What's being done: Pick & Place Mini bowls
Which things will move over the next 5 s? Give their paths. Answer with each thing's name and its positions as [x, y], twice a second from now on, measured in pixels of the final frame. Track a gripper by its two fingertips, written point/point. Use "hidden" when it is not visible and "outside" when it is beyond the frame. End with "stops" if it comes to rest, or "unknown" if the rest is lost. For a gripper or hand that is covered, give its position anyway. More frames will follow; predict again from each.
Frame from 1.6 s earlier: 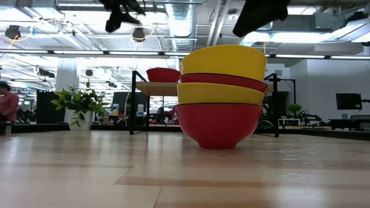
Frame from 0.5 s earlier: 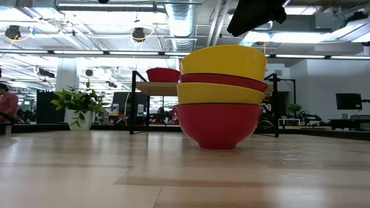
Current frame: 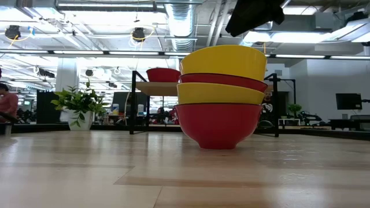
yellow bowl: [223, 69] [223, 69] [223, 69] [223, 69] [223, 69] [223, 69] [223, 68] [223, 67] [223, 66] [221, 61] [219, 57]
robot's left gripper: outside outside outside outside outside [114, 7]/outside [112, 12]/outside stops
robot's right gripper: [227, 34]/[231, 37] [228, 44]/[228, 49] [257, 80]/[254, 84] [237, 73]/[238, 78] [237, 71]/[240, 77] [240, 70]/[242, 75] [239, 71]/[241, 76] [234, 82]/[237, 87] [238, 87]/[239, 88] [238, 86]/[238, 86] [226, 70]/[226, 70]

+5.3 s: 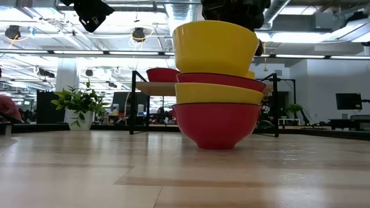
yellow bowl: [216, 49] [212, 20] [205, 2] hidden hidden hidden [216, 7] [224, 22] [235, 45] [235, 60] [235, 68]
robot's left gripper: [112, 12]/outside [112, 12]/outside [112, 12]/outside [112, 12]/outside outside stops
robot's right gripper: [223, 64]/[223, 64] [219, 34]/[219, 34] [212, 5]/[212, 5] [213, 5]/[213, 5] outside outside [210, 1]/[210, 1] [239, 34]/[239, 34] [247, 46]/[247, 46] [247, 60]/[247, 60] [247, 68]/[247, 68]

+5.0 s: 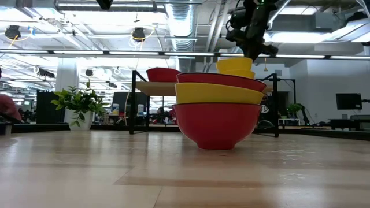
yellow bowl: [235, 68] [236, 70] [238, 73] [237, 73] [237, 74] stops
robot's right gripper: [246, 67]/[246, 67] [248, 68]/[248, 68] [245, 67]/[250, 68] [250, 67]/[254, 68] [262, 58]/[262, 57] [267, 62]/[267, 62] [267, 64]/[267, 64] [268, 64]/[268, 64] [269, 67]/[269, 67] [265, 52]/[265, 52] [260, 12]/[260, 12]

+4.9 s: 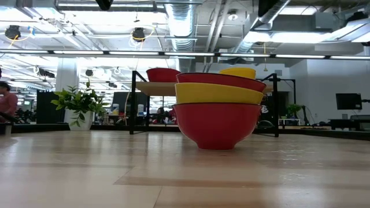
robot's right gripper: [260, 17]/[260, 17] outside outside outside outside outside [313, 11]/[313, 11] [276, 51]/[274, 55] [233, 63]/[235, 71] [234, 82]/[236, 87] [237, 85]/[239, 90]

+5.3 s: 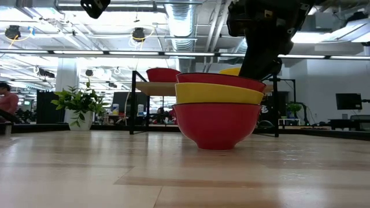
red bowl: [221, 96] [222, 95] [222, 95] [229, 93] [224, 95] [223, 89] [217, 67] [215, 48] [215, 40] [212, 37] [210, 34]
robot's left gripper: outside outside outside outside outside outside outside outside [160, 3]/[151, 10] [164, 15]/[152, 23] [176, 18]/[167, 28]
robot's right gripper: [239, 86]/[240, 91] [242, 93]/[244, 97] [238, 95]/[240, 99] [238, 95]/[238, 96] [232, 82]/[232, 82] [230, 76]/[230, 76] [228, 61]/[228, 61] [223, 54]/[223, 54] [225, 50]/[225, 50] [223, 48]/[223, 48] [222, 48]/[222, 48]

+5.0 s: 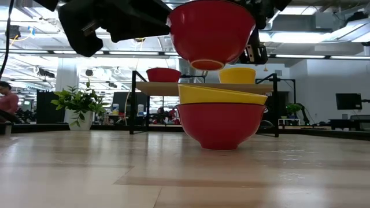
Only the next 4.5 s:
robot's left gripper: [176, 18]/[167, 28] [177, 16]/[166, 25] [173, 16]/[167, 20] [170, 18]/[170, 18] [172, 20]/[167, 24] [171, 28]/[165, 33] [172, 44]/[165, 49] [173, 40]/[172, 41] stops
robot's right gripper: [222, 48]/[222, 48] [219, 46]/[219, 46] [218, 43]/[218, 43] [215, 42]/[215, 42] [215, 40]/[215, 40] [213, 37]/[213, 37] [208, 28]/[208, 28] [208, 31]/[208, 31] stops

